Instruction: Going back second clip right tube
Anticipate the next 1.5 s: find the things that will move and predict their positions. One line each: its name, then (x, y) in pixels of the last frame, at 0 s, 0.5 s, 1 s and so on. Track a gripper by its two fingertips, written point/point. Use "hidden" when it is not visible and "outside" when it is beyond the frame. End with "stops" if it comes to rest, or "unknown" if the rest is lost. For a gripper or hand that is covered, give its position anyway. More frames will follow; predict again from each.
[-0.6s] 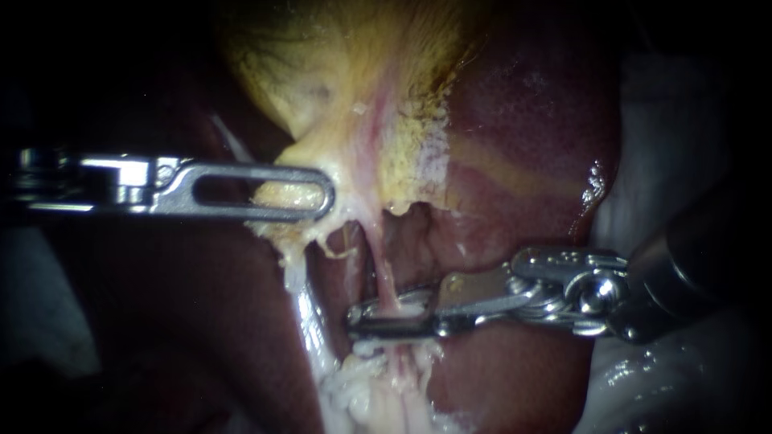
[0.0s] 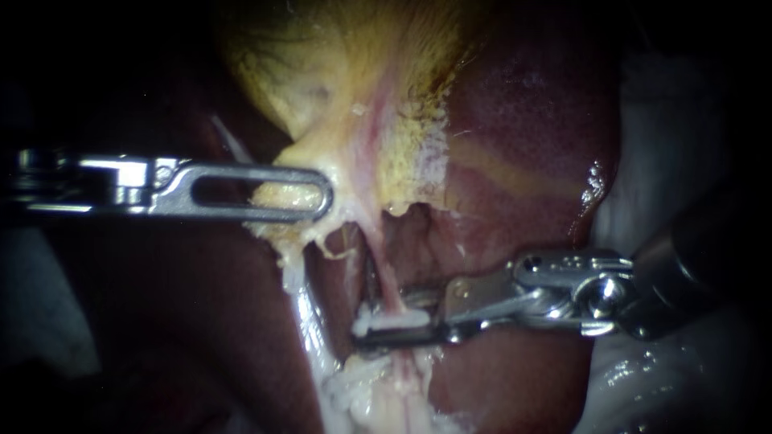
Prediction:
left gripper: (333, 194)/(329, 199) (330, 193)/(327, 198) (329, 193)/(326, 198) (365, 201)/(360, 207)
right gripper: (363, 305)/(358, 340) (390, 277)/(367, 350) (456, 212)/(460, 297) (468, 198)/(471, 283)

